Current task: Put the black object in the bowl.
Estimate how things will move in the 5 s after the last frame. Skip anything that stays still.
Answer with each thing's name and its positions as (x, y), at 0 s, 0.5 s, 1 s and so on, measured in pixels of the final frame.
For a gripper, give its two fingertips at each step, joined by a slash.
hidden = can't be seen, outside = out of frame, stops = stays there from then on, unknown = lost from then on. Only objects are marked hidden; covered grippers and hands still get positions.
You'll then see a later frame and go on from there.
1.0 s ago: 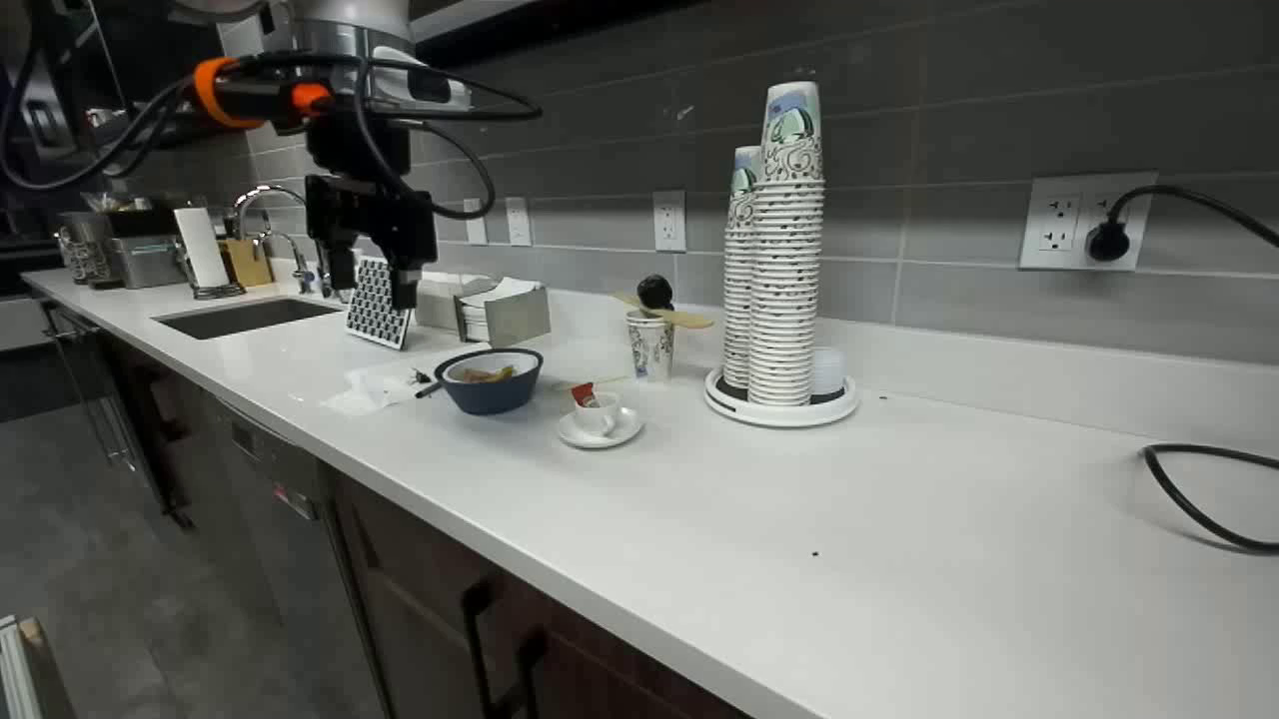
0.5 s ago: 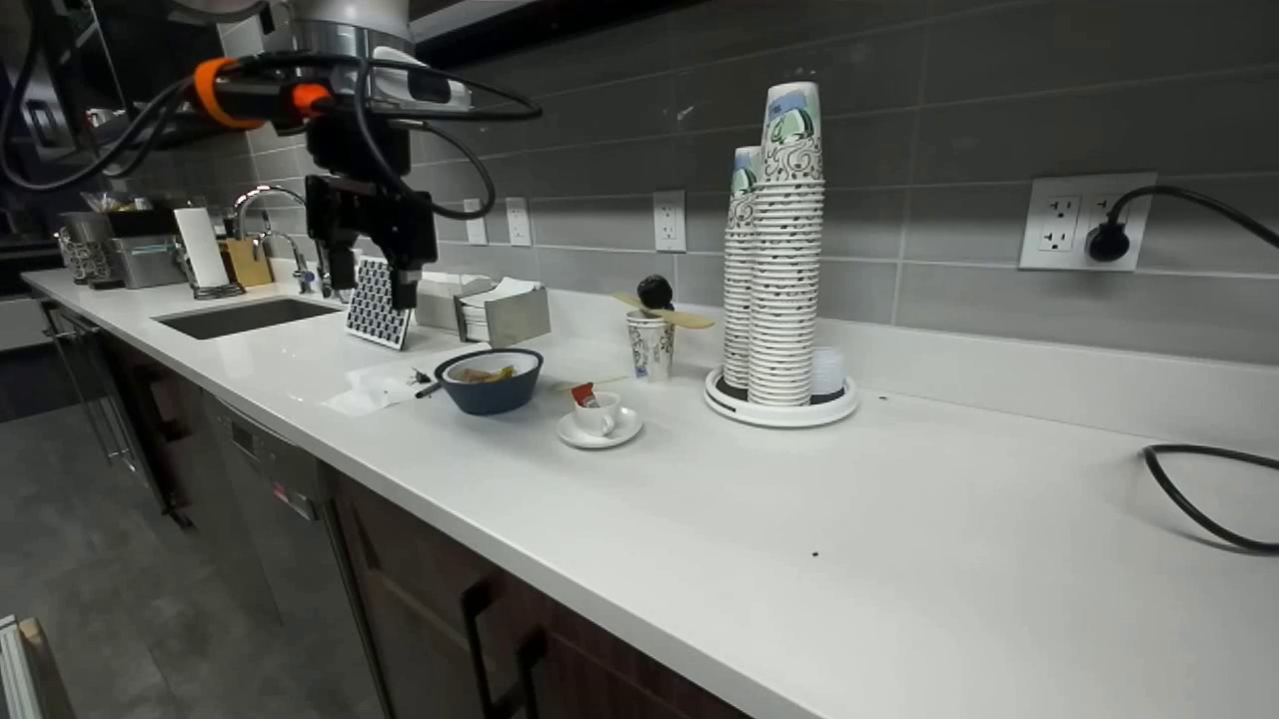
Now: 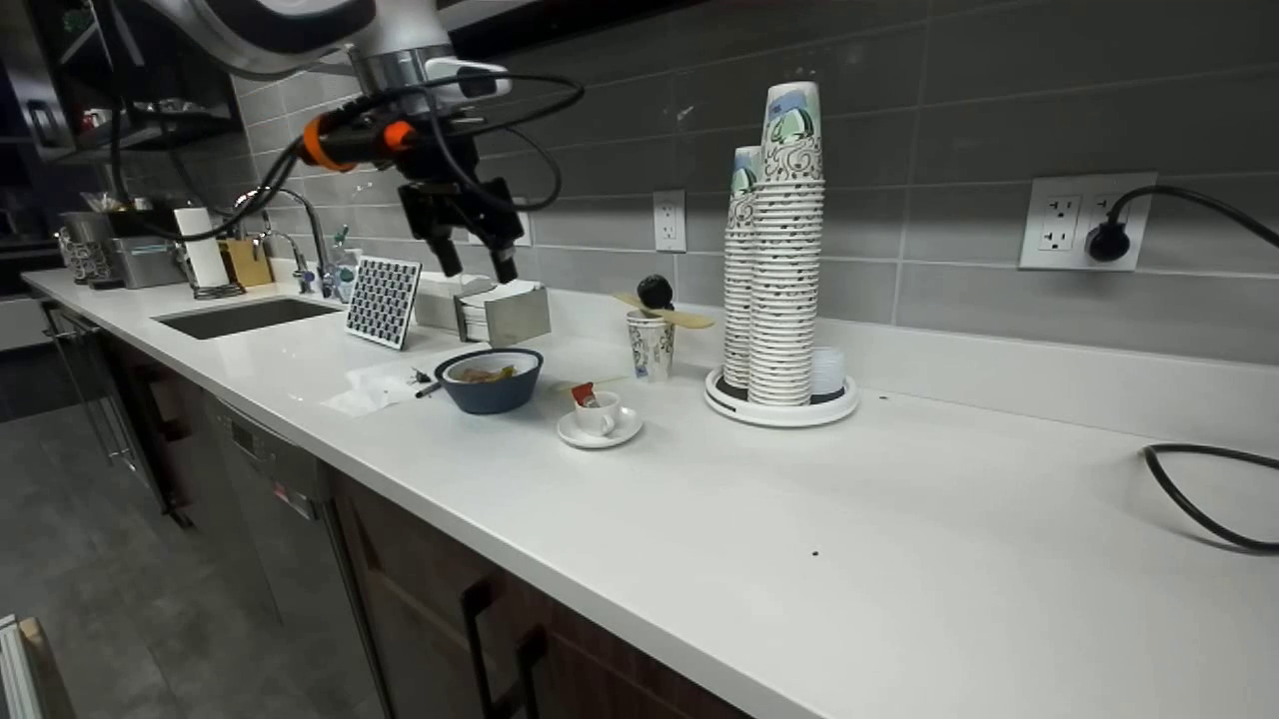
round black object: (655, 292) (655, 292) (655, 292) (655, 292) (655, 292) (656, 292) (657, 292) (615, 276) (567, 259) (502, 286) (482, 346)
gripper: (508, 281)/(457, 276) (601, 262)/(556, 262) (614, 266)/(571, 265) (626, 268)/(593, 264) (644, 269)/(612, 265) (663, 282)/(632, 279) (668, 299)/(652, 297) (676, 279)/(665, 279) (601, 244)/(588, 243) (489, 298)/(477, 294) (477, 337)/(460, 318)

